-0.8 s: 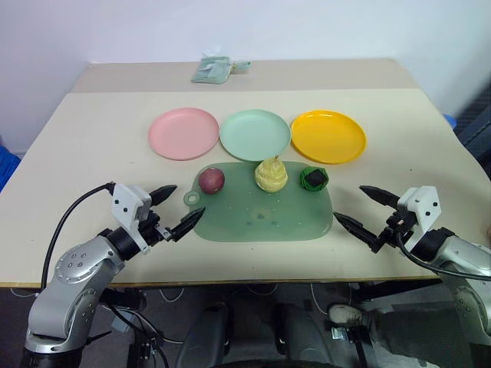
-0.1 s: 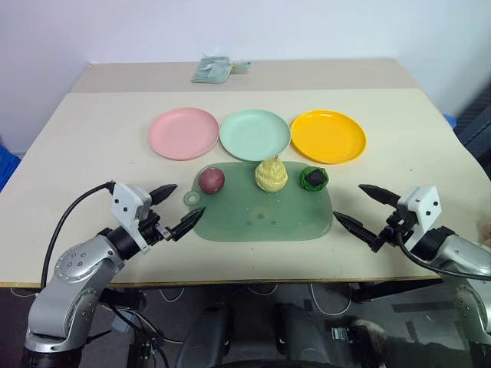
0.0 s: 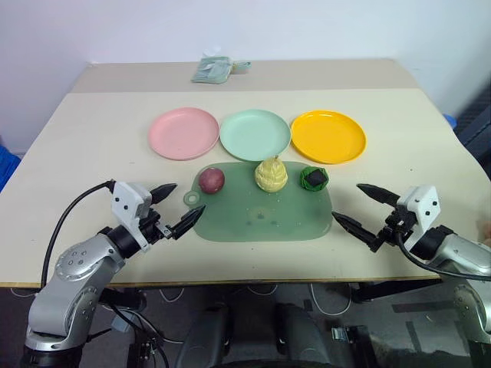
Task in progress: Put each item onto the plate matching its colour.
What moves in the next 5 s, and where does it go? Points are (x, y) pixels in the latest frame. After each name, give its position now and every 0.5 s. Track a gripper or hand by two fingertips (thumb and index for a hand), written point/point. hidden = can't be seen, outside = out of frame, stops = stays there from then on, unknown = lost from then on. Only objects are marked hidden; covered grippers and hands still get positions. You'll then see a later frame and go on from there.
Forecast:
dark red round fruit: (212, 180) (212, 177) (212, 174) (193, 141) (181, 124) (191, 143) (185, 142) hidden (193, 139) (189, 139) (189, 139)
left gripper: (177, 184)/(206, 205) (188, 178)/(214, 194) (199, 171)/(223, 184) (183, 138)/(203, 148) (167, 113)/(188, 119) (168, 136)/(197, 142) (181, 170)/(198, 199) (218, 165)/(234, 197) (250, 153)/(268, 179) (252, 152)/(267, 177) (217, 171)/(229, 200)
right gripper: (356, 185)/(331, 212) (333, 182)/(315, 212) (309, 178)/(299, 212) (305, 168)/(293, 205) (305, 156)/(288, 195) (302, 150)/(284, 186) (303, 154)/(286, 183) (312, 170)/(298, 203) (329, 189)/(310, 228) (336, 185)/(312, 224) (318, 169)/(295, 204)

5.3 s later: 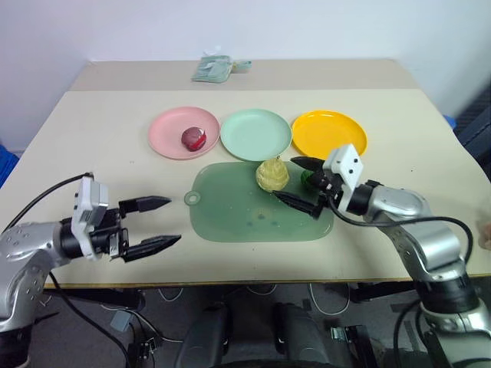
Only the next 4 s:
pale yellow pear-shaped vegetable: (272, 175) (268, 174) (264, 174) (288, 159) (326, 136) stops
green vegetable with black patch: (315, 179) hidden hidden hidden (308, 177) (308, 177) (308, 175) (305, 166) (259, 127)
left gripper: (172, 200)/(182, 236) (169, 209)/(183, 247) (168, 212)/(186, 250) (173, 204)/(196, 240) (182, 191)/(209, 223) (186, 193)/(208, 228) (189, 198)/(205, 235) (183, 202)/(201, 241) (176, 196)/(200, 229)
right gripper: (290, 159)/(272, 191) (276, 156)/(261, 182) (264, 156)/(253, 177) (287, 139)/(274, 155) (325, 116)/(308, 125) (319, 132)/(303, 149) (311, 150)/(296, 173) (305, 154)/(289, 169) (260, 110)/(242, 124)
human hand: (484, 228)/(483, 245) (481, 226)/(482, 243) (478, 224)/(480, 240) (478, 221)/(479, 238) (476, 220)/(476, 237) (477, 221)/(477, 238) (476, 221)/(476, 237) (475, 220)/(476, 236) (479, 222)/(480, 238)

